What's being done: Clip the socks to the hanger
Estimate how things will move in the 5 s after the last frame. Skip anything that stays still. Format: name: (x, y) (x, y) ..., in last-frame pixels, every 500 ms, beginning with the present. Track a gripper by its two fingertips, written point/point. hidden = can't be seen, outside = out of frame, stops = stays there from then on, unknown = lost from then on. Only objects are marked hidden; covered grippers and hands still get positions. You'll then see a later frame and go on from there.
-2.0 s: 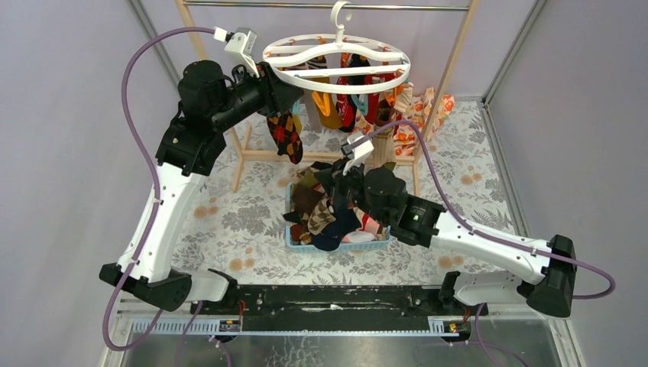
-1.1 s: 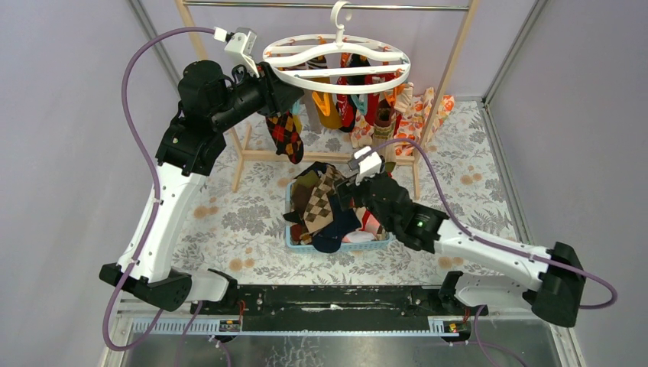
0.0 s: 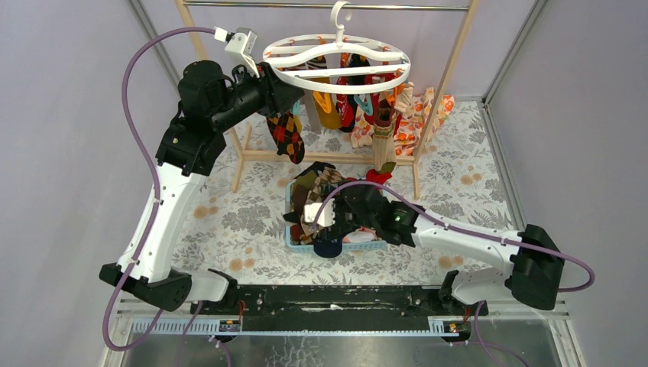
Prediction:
brown and tan argyle sock: (320, 196) (319, 193) (320, 192) (321, 191) (314, 173) (304, 171) (322, 211) (329, 220) stops
robot's right gripper: (330, 216)/(330, 187) (315, 222)/(310, 194) (302, 224)/(293, 202) (292, 219)/(292, 219) (278, 177)/(278, 177) (333, 105)/(333, 105) (303, 195)/(303, 195) (328, 195)/(328, 195) (325, 194)/(331, 197) (327, 191)/(332, 194) (331, 195)/(331, 195)

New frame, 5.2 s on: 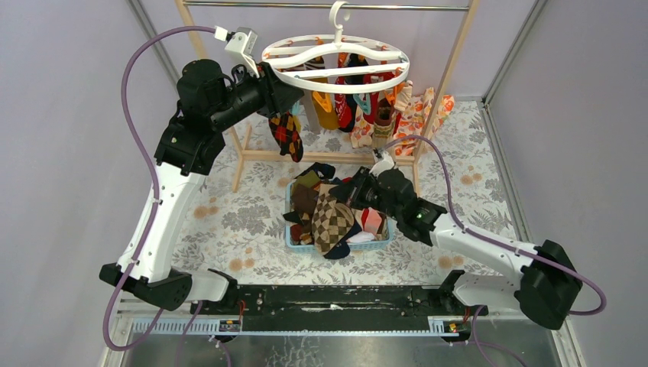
white round clip hanger: (335, 61) (337, 60) (339, 58) (343, 59) (349, 61) (351, 61) (346, 60) stops
brown and tan argyle sock: (331, 219) (330, 191) (325, 179) (322, 173) (319, 171) (318, 169) (319, 167) (318, 166) (316, 164) (317, 161) (313, 158)
robot's left gripper: (295, 89)/(302, 90) (297, 92)/(303, 93) (301, 93)/(307, 94) (310, 93)/(316, 94) (321, 94)/(326, 96) (320, 96)/(325, 97) (321, 96)/(325, 98) (320, 97)/(324, 98) (320, 98)/(324, 99) (320, 98)/(324, 100) (312, 94)/(328, 102)
robot's right gripper: (331, 191)/(331, 191) (311, 148)/(311, 148) (310, 138)/(310, 138) (308, 134)/(308, 134) (314, 140)/(314, 140) (314, 136)/(314, 136) (317, 130)/(317, 130) (318, 129)/(318, 129) (316, 126)/(316, 126) (319, 121)/(319, 121) (319, 120)/(319, 120)

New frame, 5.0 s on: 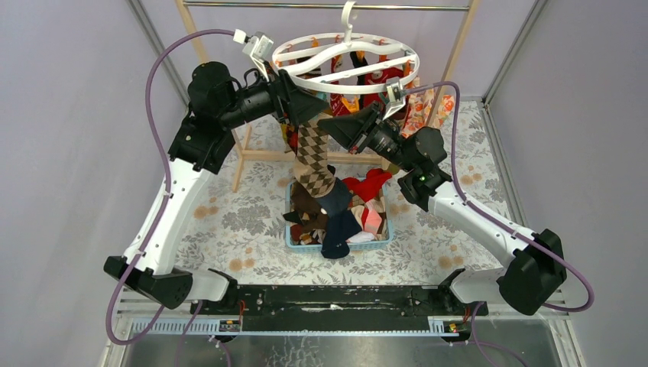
white round clip hanger: (345, 61) (349, 59) (342, 57) (343, 58) (346, 59) (348, 59) (348, 58) (338, 57) (329, 55) stops
brown and tan argyle sock: (313, 158) (321, 162) (315, 157) (320, 155) (326, 151) (327, 151) (331, 151) (321, 147) (307, 143) stops
robot's left gripper: (313, 94)/(328, 102) (294, 112)/(316, 124) (300, 138)/(315, 145) (296, 137)/(301, 138) (298, 138)/(303, 139) (296, 140)/(301, 142) (296, 140)/(301, 142) (290, 126)/(300, 130) (295, 99)/(310, 103) (306, 103)/(323, 106) (310, 104)/(324, 105)
robot's right gripper: (319, 120)/(319, 120) (318, 118)/(319, 116) (312, 118)/(314, 115) (330, 130)/(347, 124) (348, 133)/(366, 129) (344, 112)/(353, 107) (347, 110)/(349, 108) (338, 108)/(341, 107) (310, 114)/(314, 112) (304, 114)/(309, 113) (303, 114)/(308, 113)

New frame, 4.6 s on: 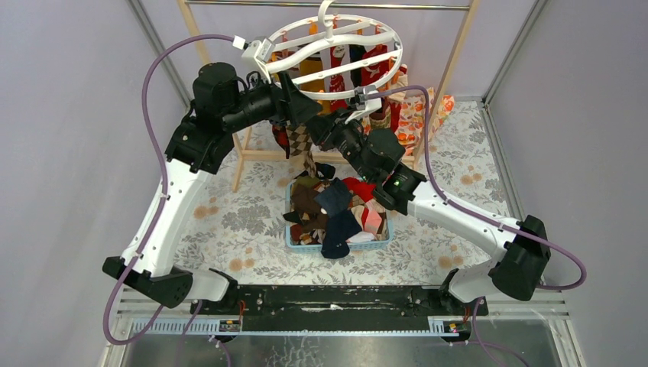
slate blue sock: (333, 197) (333, 197) (333, 197) (333, 197) (333, 197) (333, 197) (333, 196) (333, 194) (333, 192) (337, 182) (347, 174)
robot's right gripper: (303, 115)/(308, 114) (303, 114)/(307, 113) (300, 116)/(310, 113) (324, 141)/(353, 138) (332, 208)/(357, 197) (333, 221)/(353, 212) (336, 207)/(356, 203) (319, 197)/(333, 193) (331, 185)/(331, 185) (336, 173)/(336, 173) (370, 162)/(370, 162)

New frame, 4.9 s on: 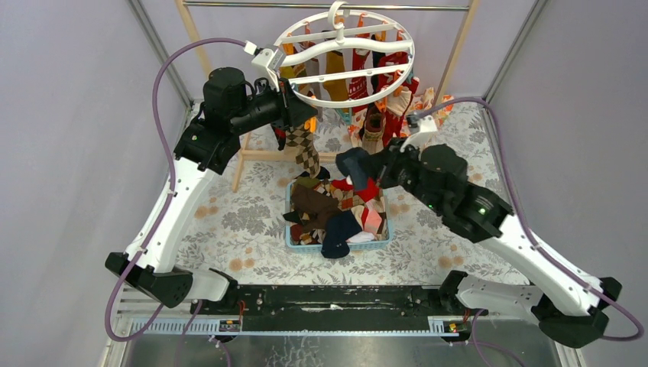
slate blue sock: (353, 167) (331, 192) (312, 214) (314, 213) (317, 211) (320, 209) (321, 208) (319, 209) stops
robot's right gripper: (361, 160)/(361, 160) (343, 190)/(343, 190) (297, 199)/(308, 199) (296, 216)/(312, 199) (304, 242)/(311, 218) (299, 239)/(301, 218) (300, 216)/(300, 216) (303, 215)/(304, 213) (309, 216)/(317, 205) (305, 209)/(313, 199) (321, 214)/(330, 198)

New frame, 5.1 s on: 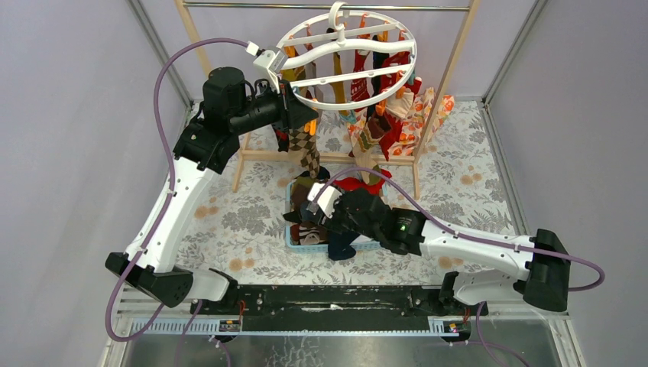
slate blue sock: (315, 210) (315, 209) (315, 208) (315, 207) (317, 207) (324, 205) (325, 204) (320, 208) (319, 205) (326, 187) (327, 177)
robot's right gripper: (323, 214)/(331, 198) (330, 200)/(330, 200) (327, 210)/(335, 194) (338, 202)/(338, 202) (329, 215)/(335, 205) (346, 209)/(346, 209) (329, 206)/(341, 188) (315, 217)/(323, 197) (323, 208)/(323, 205) (322, 188)/(322, 188) (318, 167)/(318, 167)

